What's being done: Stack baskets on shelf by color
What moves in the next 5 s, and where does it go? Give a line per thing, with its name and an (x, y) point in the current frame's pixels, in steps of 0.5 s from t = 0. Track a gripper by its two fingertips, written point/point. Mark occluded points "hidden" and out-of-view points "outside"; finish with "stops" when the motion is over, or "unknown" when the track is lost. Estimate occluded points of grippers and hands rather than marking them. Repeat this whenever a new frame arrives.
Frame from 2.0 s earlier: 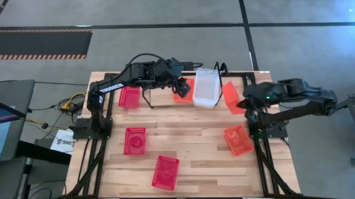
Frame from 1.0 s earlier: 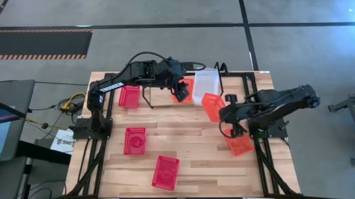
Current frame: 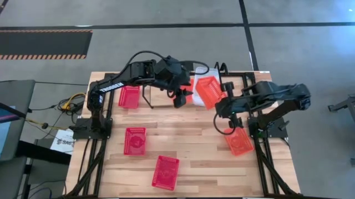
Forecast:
orange plastic basket: (211, 92) (206, 99) (199, 106) (197, 107) (196, 109) (196, 111) (195, 112) (195, 113) (192, 105) (186, 92) (181, 79)
robot's left gripper: (191, 86)/(192, 94) (188, 91)/(186, 99) (189, 94)/(186, 100) (187, 105)/(184, 111) (192, 105)/(188, 111) (191, 108)/(187, 115) (189, 111)/(186, 115) (186, 117)/(186, 117) (184, 111)/(184, 111) (186, 91)/(186, 91) (184, 81)/(184, 81)
robot's right gripper: (220, 106)/(220, 106) (215, 112)/(215, 112) (207, 117)/(207, 117) (202, 119)/(202, 119) (204, 121)/(204, 121) (202, 122)/(202, 122) (202, 124)/(202, 124) (201, 125)/(201, 124) (202, 115)/(203, 104) (228, 78)/(232, 71) (253, 59)/(254, 58)

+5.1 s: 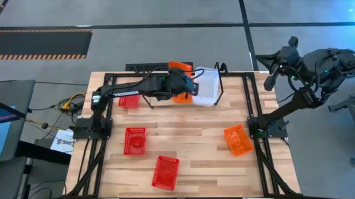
orange plastic basket: (180, 77) (182, 83) (179, 87) (178, 93) stops
robot's left gripper: (186, 81)/(186, 81) (188, 84)/(188, 84) (186, 89)/(186, 89) (188, 95)/(188, 95) (189, 89)/(193, 91) (187, 79)/(189, 80) (184, 78)/(184, 78) stops

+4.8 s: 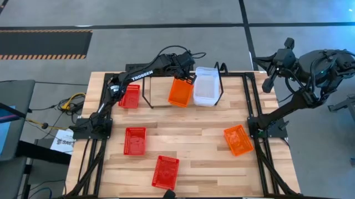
robot's left gripper: (184, 76)/(184, 76) (182, 77)/(182, 77) (182, 76)/(182, 76) (182, 80)/(182, 80) (185, 92)/(185, 92) (182, 86)/(182, 86) (182, 87)/(182, 87) (179, 90)/(179, 90) (186, 83)/(186, 83) (187, 88)/(187, 88) (186, 85)/(186, 85)

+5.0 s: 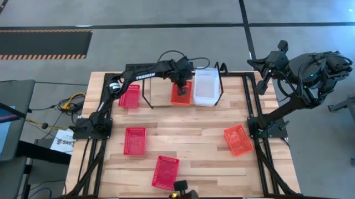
orange plastic basket: (239, 140) (239, 140) (239, 140) (239, 140) (239, 140) (239, 140) (239, 140) (239, 140) (239, 140) (239, 140) (224, 137)
robot's left gripper: (186, 85)/(186, 85) (189, 79)/(189, 79) (189, 85)/(189, 85) (185, 102)/(185, 102) (182, 102)/(182, 102) (193, 98)/(193, 98) (193, 97)/(193, 97) (194, 98)/(194, 98) (194, 99)/(194, 99) stops
robot's right gripper: (247, 62)/(247, 62) (244, 64)/(245, 63) (245, 64)/(245, 64) (236, 88)/(236, 87) (249, 110)/(249, 110) (250, 124)/(251, 124) (245, 133)/(248, 132) (243, 135)/(250, 133) (229, 142)/(235, 142) (226, 151)/(232, 150) (212, 147)/(216, 146)

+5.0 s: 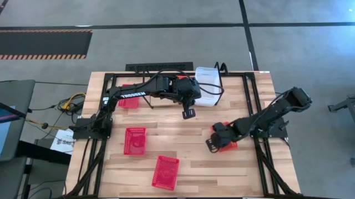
orange plastic basket: (224, 137) (223, 136) (223, 135) (223, 124) (217, 119) (211, 116) (204, 116) (199, 117) (196, 118) (192, 120) (184, 117)
robot's left gripper: (194, 101)/(194, 101) (194, 101)/(194, 101) (194, 101)/(194, 101) (188, 102)/(188, 102) (196, 92)/(196, 92) (201, 103)/(200, 109) (195, 98)/(195, 106) (191, 106)/(191, 113) (190, 111)/(190, 112) (188, 112)/(188, 112) (176, 109)/(176, 109)
robot's right gripper: (212, 147)/(216, 146) (212, 147)/(216, 145) (217, 149)/(219, 147) (225, 141)/(225, 141) (219, 132)/(219, 132) (218, 126)/(218, 126) (207, 128)/(207, 128) (204, 128)/(204, 128) (204, 127)/(204, 127) (197, 122)/(198, 118) (204, 102)/(206, 97)

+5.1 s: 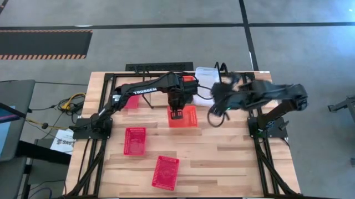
orange plastic basket: (183, 117) (181, 95) (186, 73) (185, 81) (185, 85) (184, 87) stops
robot's left gripper: (177, 109)/(177, 109) (173, 91)/(173, 91) (176, 75)/(176, 75) (175, 84)/(175, 84) (176, 89)/(176, 89) (175, 90)/(175, 90) (172, 87)/(177, 88) (168, 83)/(175, 84) (156, 79)/(161, 80) (129, 92)/(134, 93) (119, 93)/(125, 93)
robot's right gripper: (211, 92)/(213, 88) (251, 58)/(251, 58) (281, 50)/(281, 50) (282, 57)/(282, 57) (282, 58)/(282, 58) (281, 59)/(281, 59) (281, 59)/(281, 59) (281, 59)/(281, 59) (280, 59)/(281, 59) (279, 61)/(279, 61) (265, 66)/(266, 65)

